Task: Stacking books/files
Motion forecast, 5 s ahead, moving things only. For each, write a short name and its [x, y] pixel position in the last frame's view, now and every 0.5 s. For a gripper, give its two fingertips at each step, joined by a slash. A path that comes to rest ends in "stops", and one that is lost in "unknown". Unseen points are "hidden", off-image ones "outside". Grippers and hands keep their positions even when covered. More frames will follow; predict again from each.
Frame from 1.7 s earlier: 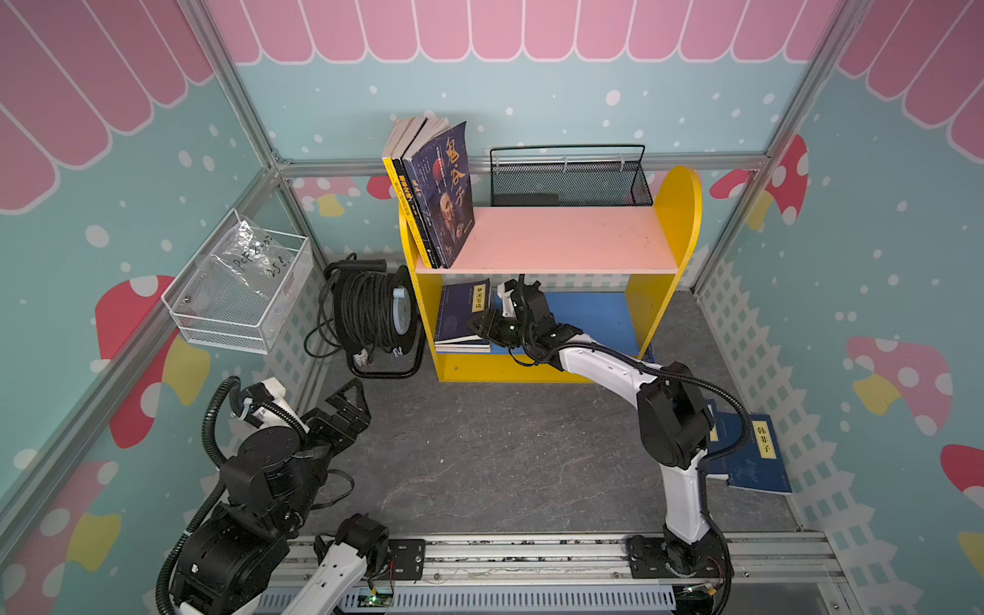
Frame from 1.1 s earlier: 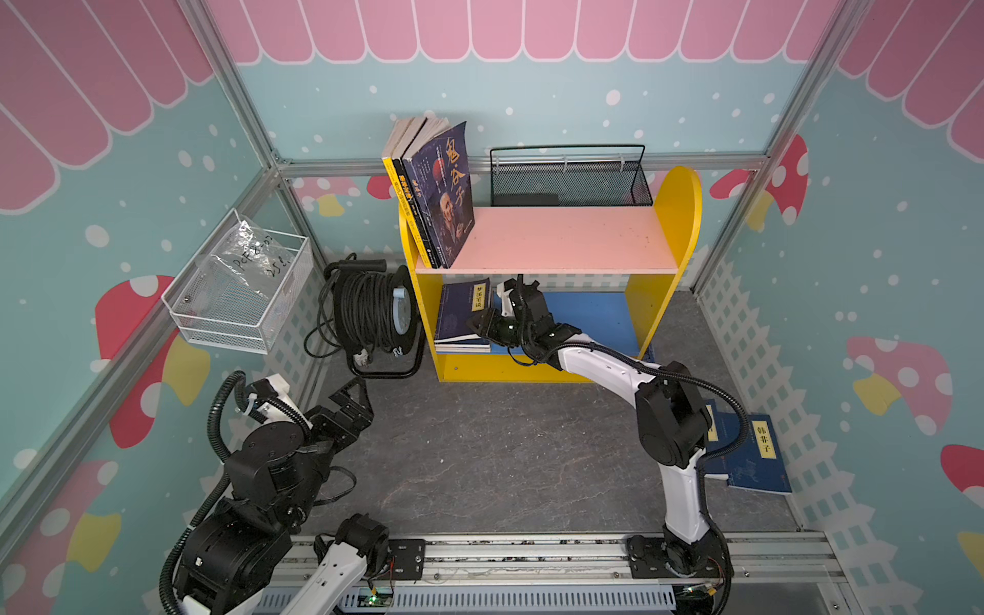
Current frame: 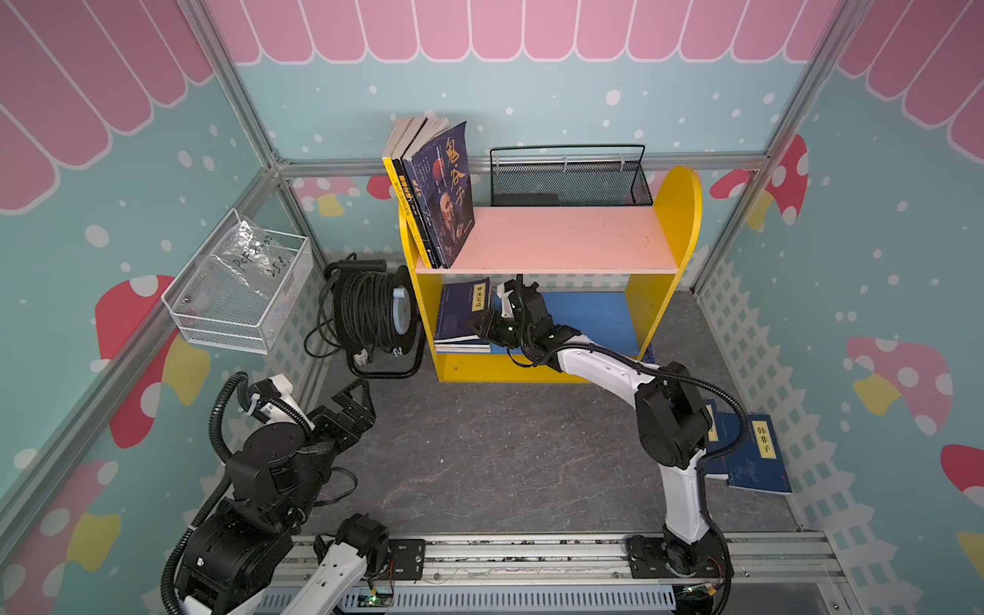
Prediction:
robot's right gripper: [469, 323]/[477, 326] [470, 323]/[477, 327] [471, 326]/[478, 330] [471, 326]/[478, 329] [468, 325]/[476, 329] [468, 325]/[476, 328] [468, 324]/[477, 327] [461, 319]/[478, 326] [454, 320]/[477, 327] [457, 323]/[485, 327] [469, 336]/[503, 340]

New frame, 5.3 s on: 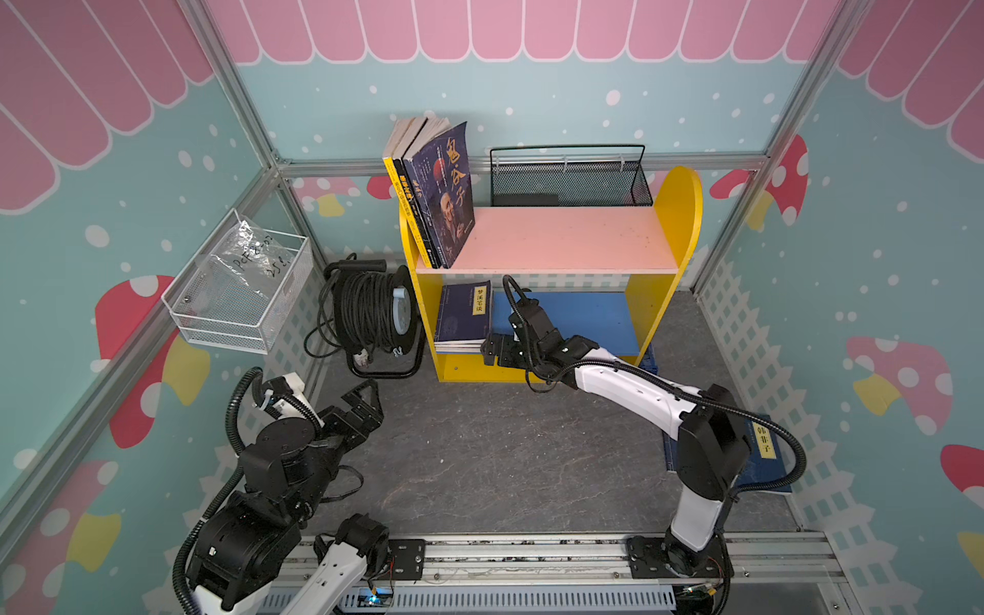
blue book with two-character label: [692, 437] [692, 437] [692, 437] [692, 437] [690, 439] [667, 435] [621, 426] [579, 424] [550, 423] stops
robot's left gripper: [337, 406]/[374, 382] [390, 388]/[423, 371] [461, 397]/[497, 394] [492, 411]/[532, 418] [469, 399]/[511, 401] [440, 400]/[482, 400] [454, 417]/[495, 421] [493, 441]/[531, 450] [498, 449]/[535, 451] [507, 431]/[543, 435] [530, 444]/[565, 451]
robot's right gripper: [483, 347]/[517, 351] [529, 366]/[564, 375] [648, 386]/[680, 412] [715, 401]/[745, 434] [698, 408]/[724, 438] [670, 409]/[694, 435] [626, 414]/[649, 433] [581, 416]/[604, 426] [550, 433]/[574, 438] [560, 435]/[584, 443] [591, 434]/[614, 446]

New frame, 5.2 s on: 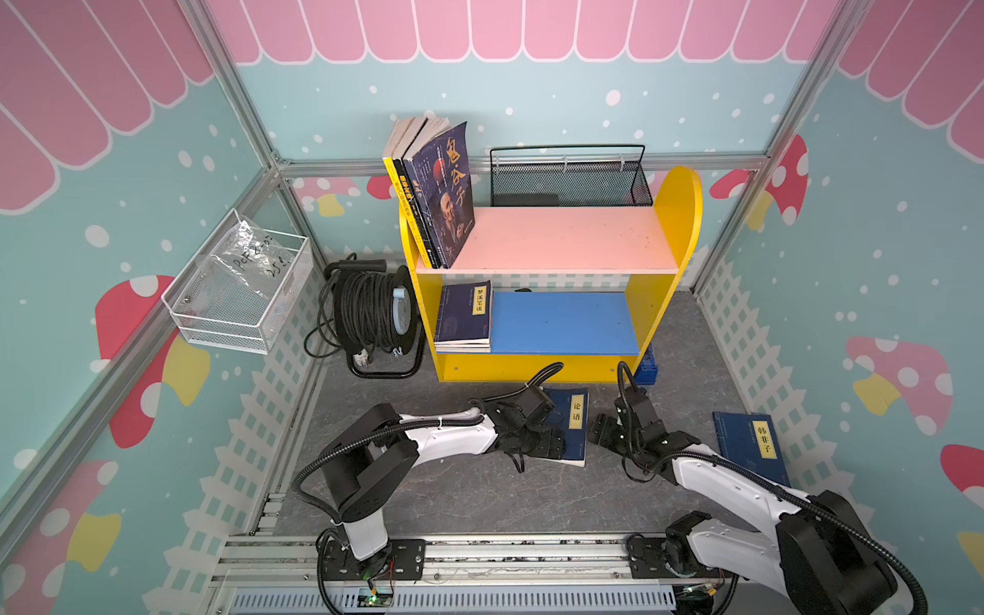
blue book with two-character label: [560, 424] [560, 424] [560, 424] [560, 424] [560, 424] [558, 420] [557, 417] [541, 416] [530, 420] [525, 410] [523, 383]
robot's left gripper: [531, 446]/[566, 449] [533, 443]/[568, 443] [532, 443]/[567, 441] [533, 444]/[567, 443] [537, 443]/[560, 431] [540, 440]/[556, 422] [542, 420]/[554, 402] [533, 423]/[540, 415] [527, 432]/[530, 429] [525, 415]/[527, 413] [511, 384]/[513, 383]
robot's right gripper: [587, 426]/[611, 437] [582, 413]/[605, 420] [579, 424]/[599, 429] [564, 418]/[582, 421] [560, 411]/[578, 415] [560, 407]/[577, 410] [542, 408]/[558, 411] [534, 412]/[549, 415] [530, 413]/[546, 416] [538, 390]/[565, 396] [546, 380]/[556, 379]

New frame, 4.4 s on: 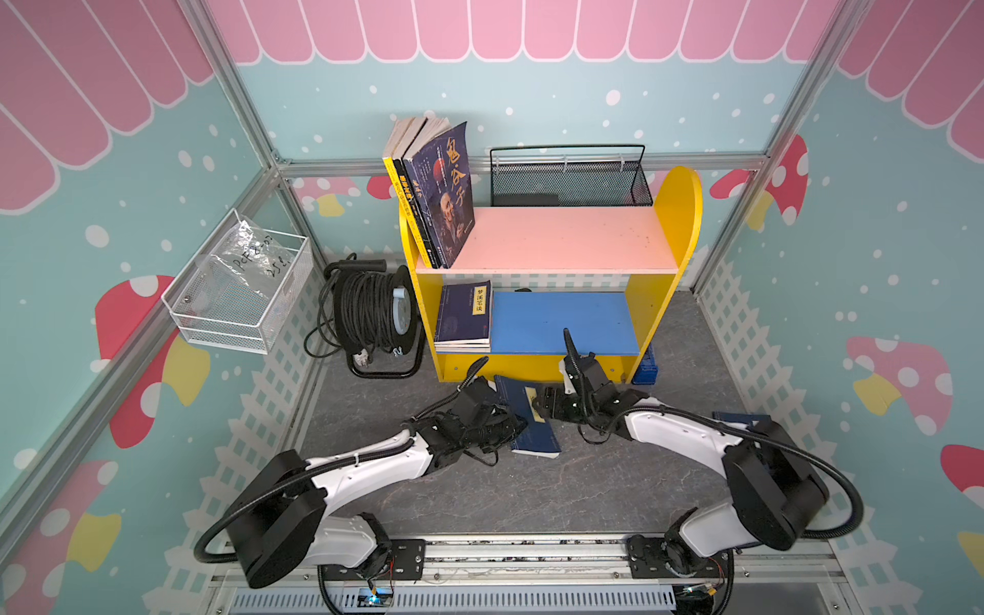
blue book with two-character label: [526, 415] [524, 389] [521, 362] [519, 343] [519, 344] [519, 341] [509, 324] [500, 307] [474, 303] [464, 304] [463, 306]
robot's left gripper: [525, 424]/[527, 423] [510, 380]/[512, 379] [512, 367]/[513, 366] [516, 356]/[517, 355] [515, 358]/[516, 356] [514, 362]/[520, 355] [458, 365]/[484, 347] [381, 381]/[418, 360] [333, 415]/[367, 386] [326, 424]/[359, 393] [323, 425]/[357, 393]
robot's right gripper: [534, 403]/[557, 407] [547, 374]/[562, 374] [543, 389]/[546, 386] [541, 381]/[538, 380] [543, 378]/[541, 378] [542, 380]/[542, 380] [543, 371]/[543, 372] [514, 328]/[515, 329] [488, 317]/[489, 319] [478, 320]/[479, 322] [476, 323]/[477, 325]

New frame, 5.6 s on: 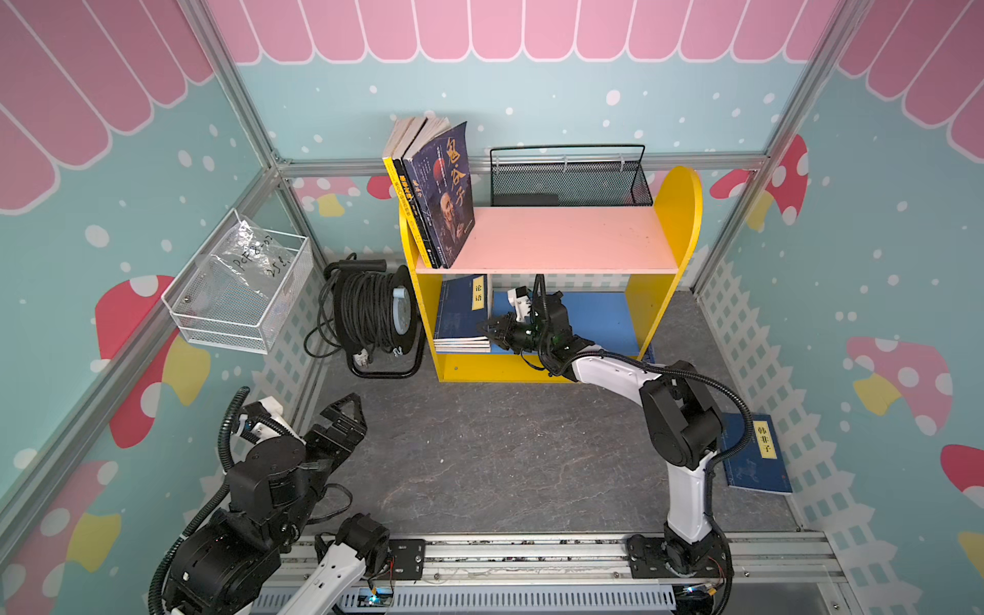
blue book with three-character label: [750, 452] [750, 452] [750, 452] [750, 452] [750, 452] [750, 452] [750, 452] [750, 452] [750, 452] [744, 440] [736, 429]
robot's left gripper: [325, 429]/[356, 397] [325, 431]/[356, 399] [327, 432]/[358, 399] [343, 415]/[377, 385] [440, 381]/[473, 371] [533, 392]/[568, 401] [528, 384]/[563, 394] [518, 375]/[555, 383] [515, 374]/[552, 381] [504, 373]/[542, 379] [503, 375]/[541, 381]
robot's right gripper: [477, 326]/[478, 328] [472, 321]/[480, 329] [473, 320]/[484, 329] [491, 327]/[511, 338] [546, 324]/[577, 334] [648, 379]/[679, 405] [733, 415]/[757, 454] [739, 439]/[761, 479] [746, 448]/[771, 490] [727, 443]/[751, 479] [705, 414]/[738, 445]

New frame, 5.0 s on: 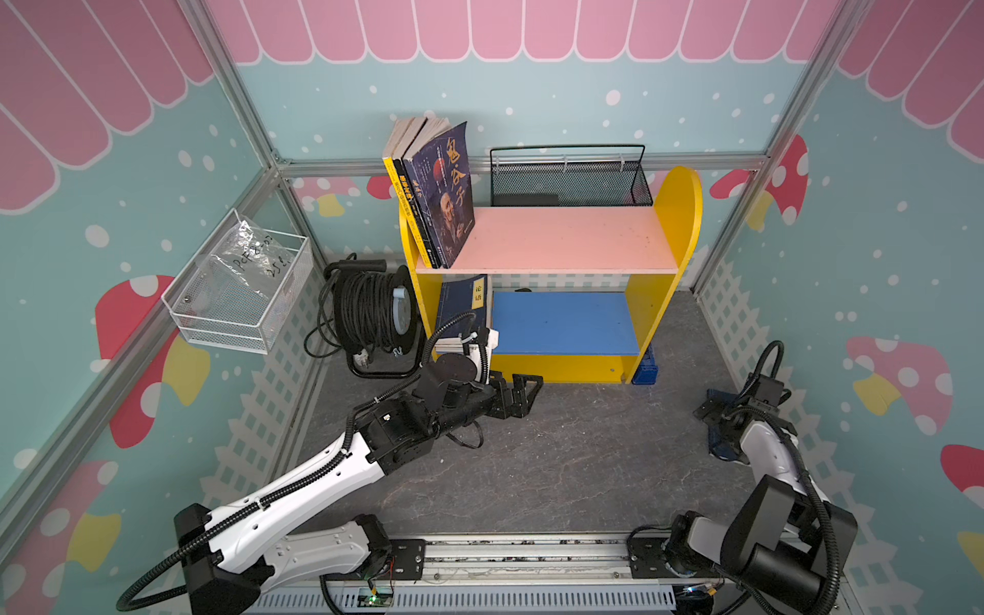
blue book with three-character label: [736, 429] [736, 429] [736, 429] [736, 429] [730, 422] [709, 396] [693, 377] stops
robot's left gripper: [503, 375]/[541, 381] [490, 375]/[529, 379] [477, 373]/[517, 373] [458, 377]/[497, 375] [450, 379]/[489, 375] [441, 383]/[480, 377] [414, 393]/[450, 386] [419, 392]/[458, 385] [439, 381]/[480, 373] [441, 379]/[481, 372] [431, 380]/[469, 371]
robot's right gripper: [705, 414]/[738, 445] [746, 418]/[783, 448] [728, 410]/[761, 437] [735, 407]/[772, 434] [723, 403]/[757, 427] [694, 388]/[724, 404] [684, 387]/[717, 402] [704, 340]/[738, 359] [695, 367]/[723, 389] [697, 374]/[717, 392] [695, 383]/[707, 395]

